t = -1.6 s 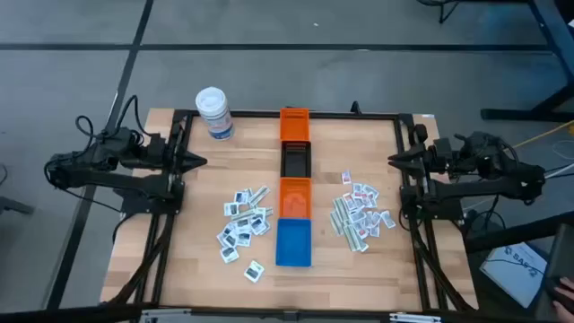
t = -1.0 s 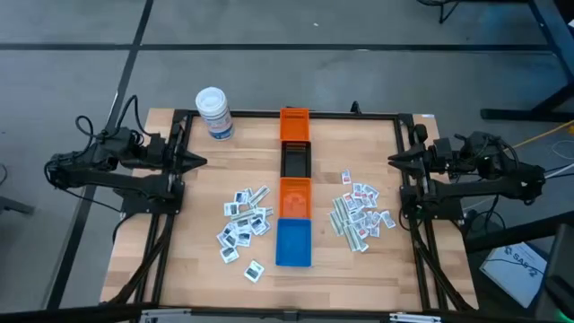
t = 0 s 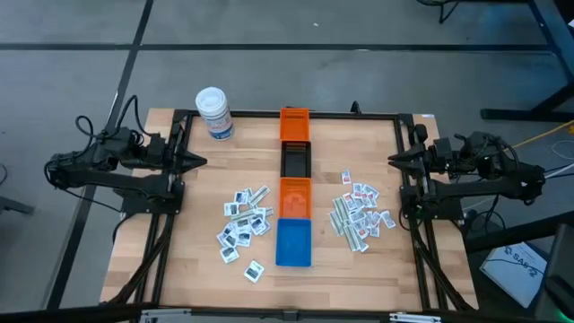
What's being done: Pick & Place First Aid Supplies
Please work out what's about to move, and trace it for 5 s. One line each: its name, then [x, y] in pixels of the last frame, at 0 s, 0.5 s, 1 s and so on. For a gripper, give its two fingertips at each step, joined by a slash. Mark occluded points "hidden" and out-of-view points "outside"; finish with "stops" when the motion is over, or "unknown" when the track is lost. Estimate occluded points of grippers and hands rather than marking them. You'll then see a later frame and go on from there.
robot's right gripper: [383, 162]/[383, 158] [383, 162]/[383, 158] [383, 162]/[383, 158] [383, 162]/[383, 158] [383, 162]/[383, 158] [383, 162]/[383, 158] [381, 158]/[380, 155] [357, 193]/[356, 189] [358, 232]/[357, 228] [344, 234]/[343, 222] [343, 214]/[347, 204]

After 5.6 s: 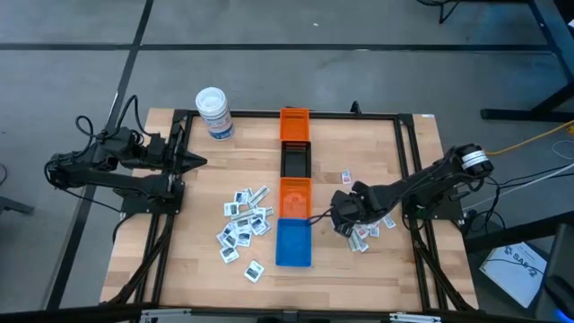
long wrapped adhesive bandage: hidden hidden [341, 211] [339, 212] [338, 212] [336, 212] [334, 211] [327, 203] [316, 182] [303, 167] [294, 172]
robot's right gripper: [340, 215]/[344, 207] [341, 209]/[346, 202] [341, 211]/[345, 205] [339, 213]/[343, 208] [340, 211]/[342, 209] [340, 211]/[340, 211] [337, 209]/[337, 209] [332, 204]/[332, 204] [321, 178]/[321, 178] [308, 146]/[308, 146] [299, 128]/[300, 128]

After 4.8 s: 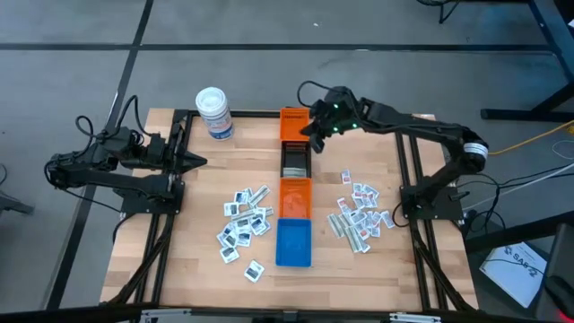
small red and white packet: [346, 178] [346, 178] [346, 178] [346, 178] hidden hidden hidden hidden hidden [324, 152] [312, 137]
robot's right gripper: [301, 132]/[301, 132] [304, 132]/[305, 129] [319, 160]/[323, 153] [333, 175]/[339, 168] [344, 172]/[352, 168] [343, 175]/[351, 172] [341, 178]/[348, 175] [344, 176]/[345, 175] [339, 172]/[339, 172] [323, 152]/[323, 152] [313, 141]/[313, 140]

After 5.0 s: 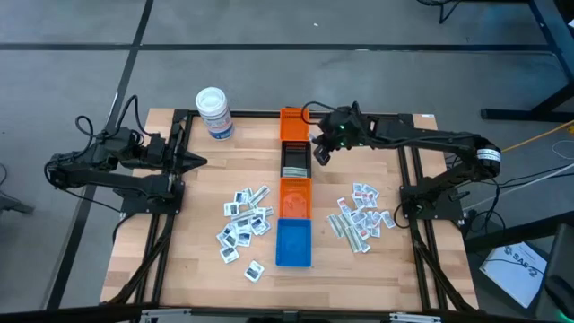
small red and white packet: [312, 137] [301, 159] [298, 174] [295, 189] [291, 204] [294, 207] [297, 211] stops
robot's right gripper: [313, 141]/[313, 140] [303, 163]/[303, 163] [295, 196]/[295, 196] [292, 202]/[292, 202] [293, 209]/[294, 208] [293, 208]/[294, 202] [310, 200]/[312, 193] [333, 211]/[336, 205] [348, 202]/[353, 198] [353, 196]/[359, 193] [353, 192]/[359, 190]

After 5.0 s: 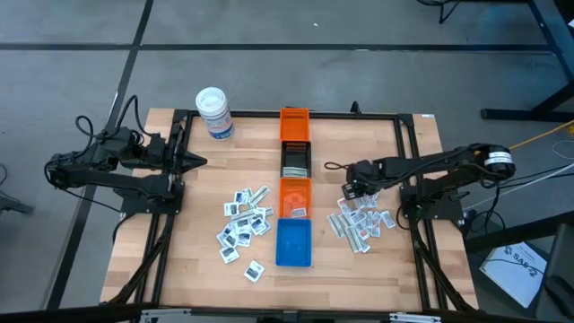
robot's right gripper: [353, 192]/[359, 190] [346, 192]/[351, 190] [341, 188]/[346, 185] [346, 192]/[351, 189] [348, 197]/[354, 196] [344, 197]/[350, 196] [336, 195]/[341, 193] [335, 196]/[340, 194] [336, 195]/[340, 194] [337, 193]/[337, 193] [334, 186]/[334, 186]

